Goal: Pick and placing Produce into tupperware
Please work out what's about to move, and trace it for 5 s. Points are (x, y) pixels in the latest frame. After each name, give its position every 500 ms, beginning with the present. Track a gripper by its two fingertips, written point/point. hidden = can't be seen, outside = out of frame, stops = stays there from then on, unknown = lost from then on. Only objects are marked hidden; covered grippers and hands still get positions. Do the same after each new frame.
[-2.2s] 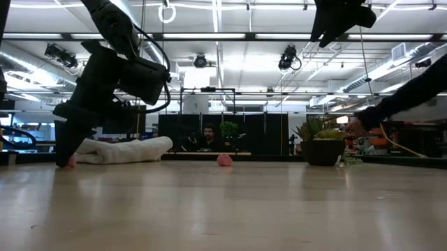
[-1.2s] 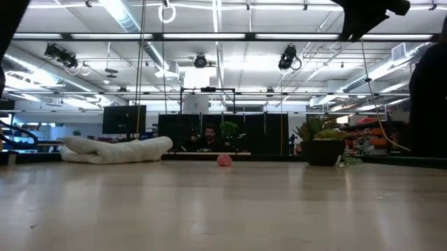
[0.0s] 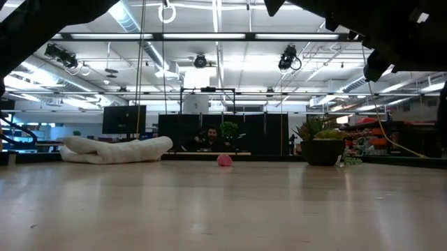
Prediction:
small pink produce piece: (224, 160) (224, 160) (224, 160) (224, 160) (224, 160) (223, 160) (219, 160) (219, 160) (218, 160) (218, 160) (213, 157)
robot's left gripper: outside (377, 60)/(396, 40) (249, 23)/(252, 10) (195, 14)/(197, 8) (177, 14)/(181, 10) (177, 19)/(180, 16) stops
robot's right gripper: (350, 40)/(358, 41) (346, 37)/(353, 39) (286, 36)/(292, 42) (227, 85)/(235, 90) (224, 135)/(239, 140) (213, 152)/(229, 156) (213, 151)/(229, 154) (211, 156)/(227, 159) (209, 157)/(225, 159) (209, 159)/(224, 161) (213, 163)/(215, 164)

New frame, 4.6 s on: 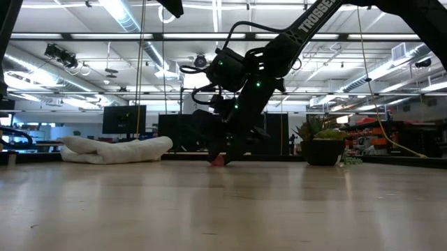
small pink produce piece: (218, 160) (212, 156) (326, 75) (418, 10) hidden hidden hidden hidden hidden hidden hidden
robot's left gripper: (179, 18)/(182, 15) (179, 18)/(182, 15) (179, 18)/(182, 15) (179, 18)/(182, 15) (181, 17)/(184, 15) outside outside outside outside outside outside
robot's right gripper: (209, 160)/(223, 163) (210, 157)/(213, 158) (256, 60)/(259, 63) outside outside outside outside outside outside outside/(315, 6) outside/(313, 4)

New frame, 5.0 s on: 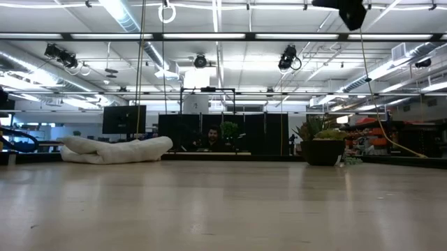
robot's left gripper: outside outside outside (110, 3)/(109, 1) (118, 21)/(118, 19) (122, 35)/(121, 33) stops
robot's right gripper: outside/(313, 4) (327, 1)/(320, 20) (334, 31)/(328, 48) (345, 32)/(336, 50) (358, 27)/(348, 45) (361, 27)/(351, 44) (358, 38)/(350, 55) stops

